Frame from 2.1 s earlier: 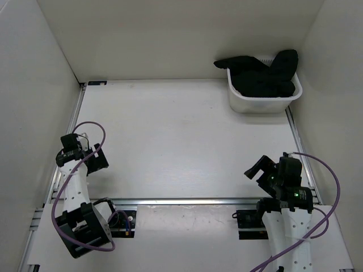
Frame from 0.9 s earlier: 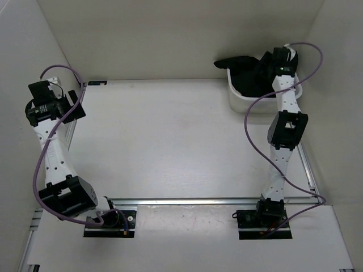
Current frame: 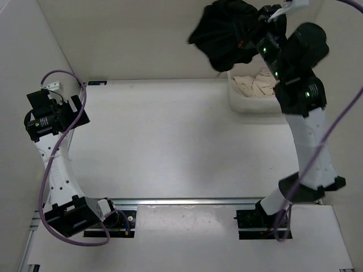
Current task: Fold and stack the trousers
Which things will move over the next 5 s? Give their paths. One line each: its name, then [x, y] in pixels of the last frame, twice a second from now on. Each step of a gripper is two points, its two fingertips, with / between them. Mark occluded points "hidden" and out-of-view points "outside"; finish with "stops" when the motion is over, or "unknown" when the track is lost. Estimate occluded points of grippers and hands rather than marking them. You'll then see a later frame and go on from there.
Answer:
black trousers: [234, 34] [153, 116] [152, 136] [152, 136] [156, 136] [176, 142] [176, 142] [175, 142] [175, 140] [176, 140] [179, 151]
robot's left gripper: [67, 125]/[87, 117] [64, 122]/[86, 115] [85, 147]/[104, 141] [84, 169]/[102, 164] [81, 168]/[81, 168] [60, 147]/[77, 140] [128, 137]/[143, 142] [171, 147]/[184, 158] [181, 149]/[181, 149] [148, 126]/[149, 127] [131, 111]/[144, 113]
robot's right gripper: [236, 14]/[236, 14] [165, 71]/[165, 71] [179, 113]/[197, 111] [189, 138]/[204, 142] [217, 132]/[217, 132] [249, 134]/[264, 146] [245, 157]/[255, 171] [249, 152]/[252, 156] [261, 138]/[261, 138] [261, 128]/[261, 128] [246, 122]/[246, 122]

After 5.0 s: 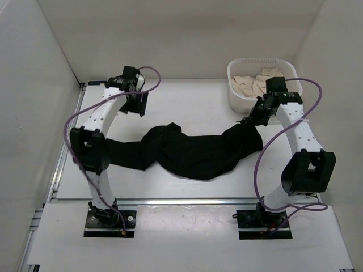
black trousers: [179, 151] [180, 151] [182, 150] [184, 147] [189, 142] [189, 143] [190, 144] [187, 139] [175, 124] [179, 144] [179, 145]
robot's left gripper: [129, 114]/[142, 116] [112, 169]/[128, 174] [129, 153]/[129, 153] [105, 104]/[105, 104] [115, 116]/[130, 114] [135, 143]/[150, 145] [145, 146]/[155, 146] [140, 132]/[140, 132] [95, 121]/[95, 121] [82, 176]/[102, 170] [69, 174]/[86, 163]
robot's right gripper: [247, 123]/[247, 123] [259, 137]/[259, 137] [259, 140]/[259, 140] [274, 141]/[274, 141] [272, 139]/[272, 139] [269, 139]/[269, 139] [270, 141]/[270, 141] [268, 136]/[268, 136] [266, 115]/[266, 115] [257, 154]/[267, 165] [251, 166]/[262, 179]

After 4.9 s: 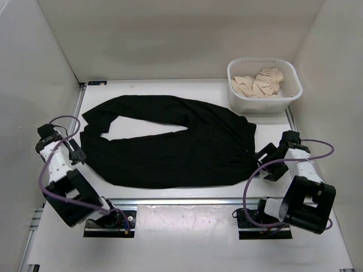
black trousers: [179, 145] [178, 144] [175, 134] [181, 138] [181, 138] [180, 135] [180, 133] [182, 137] [183, 138] [182, 139] [181, 153]
robot's left gripper: [64, 174]/[82, 163] [89, 161]/[95, 157] [82, 146]/[82, 146] [97, 142]/[110, 138] [65, 162]/[81, 152] [86, 161]/[86, 161] [62, 143]/[62, 143] [74, 143]/[82, 139] [69, 147]/[86, 139] [81, 155]/[81, 155] [64, 170]/[64, 170]
robot's right gripper: [253, 163]/[264, 177] [253, 168]/[253, 168] [271, 143]/[271, 143] [273, 148]/[273, 148] [273, 149]/[273, 149] [277, 147]/[277, 147] [291, 135]/[291, 135] [287, 137]/[287, 137] [287, 136]/[287, 136] [285, 139]/[285, 139] [282, 168]/[282, 168]

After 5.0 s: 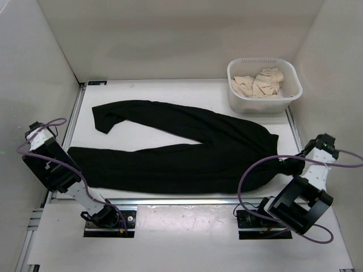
black trousers: [181, 154] [183, 161] [183, 163] [183, 163] [183, 164] [181, 164] [180, 165] [180, 164] [179, 159] [181, 169] [181, 169]
robot's left gripper: [65, 174]/[65, 173] [66, 191]/[69, 189] [52, 158]/[69, 146] [88, 128]/[103, 123] [102, 127]/[102, 127] [85, 150]/[101, 146] [83, 113]/[99, 107] [108, 125]/[109, 124] [83, 96]/[83, 96] [84, 153]/[95, 147] [80, 133]/[93, 127]
robot's right gripper: [280, 171]/[280, 171] [283, 184]/[283, 185] [292, 161]/[301, 179] [270, 126]/[280, 139] [267, 137]/[267, 137] [273, 138]/[273, 138] [274, 136]/[274, 136] [274, 136]/[274, 136] [282, 126]/[282, 126] [278, 141]/[278, 141] [278, 140]/[278, 140]

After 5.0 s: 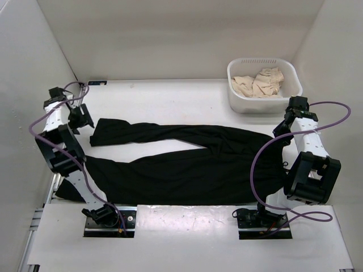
black trousers: [181, 169] [181, 169] [183, 164] [177, 173] [175, 176] [175, 178] [176, 178] [176, 178] [183, 153] [185, 149] [184, 150]
robot's left gripper: [80, 133]/[93, 127] [93, 139]/[96, 138] [75, 119]/[75, 119] [69, 177]/[69, 177] [56, 161]/[56, 161] [61, 185]/[61, 185] [54, 170]/[68, 164] [81, 185]/[90, 182] [89, 155]/[99, 153] stops
robot's right gripper: [278, 140]/[278, 140] [279, 139]/[279, 139] [284, 122]/[284, 122] [274, 176]/[274, 176] [283, 168]/[283, 168] [284, 180]/[287, 185] [285, 162]/[291, 170] [259, 177]/[259, 177] [260, 138]/[268, 144] [273, 142]/[286, 157] [271, 147]/[271, 147]

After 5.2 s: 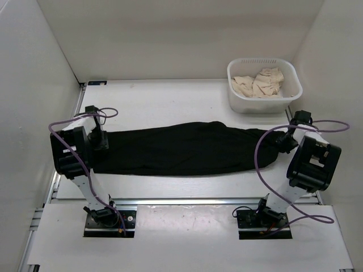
black trousers: [184, 150] [166, 150] [161, 151] [161, 151] [161, 151] [161, 151] [161, 151] [160, 150] [173, 152] [179, 153] [168, 153]
robot's left gripper: [92, 157]/[104, 156] [98, 155]/[110, 155] [99, 155]/[110, 155] [99, 155]/[111, 155] [98, 155]/[111, 155] [98, 155]/[111, 155] [98, 155]/[111, 155] [97, 153]/[111, 153] [109, 150]/[123, 150] [146, 155]/[146, 155] [144, 157]/[149, 156]
robot's right gripper: [277, 148]/[278, 150] [196, 135]/[198, 135] [173, 144]/[174, 144] [152, 162]/[163, 152] [159, 146]/[169, 139] [172, 151]/[187, 145] [204, 149]/[221, 150] [212, 152]/[216, 153] [245, 136]/[245, 136] [154, 134]/[154, 134] [141, 139]/[145, 137]

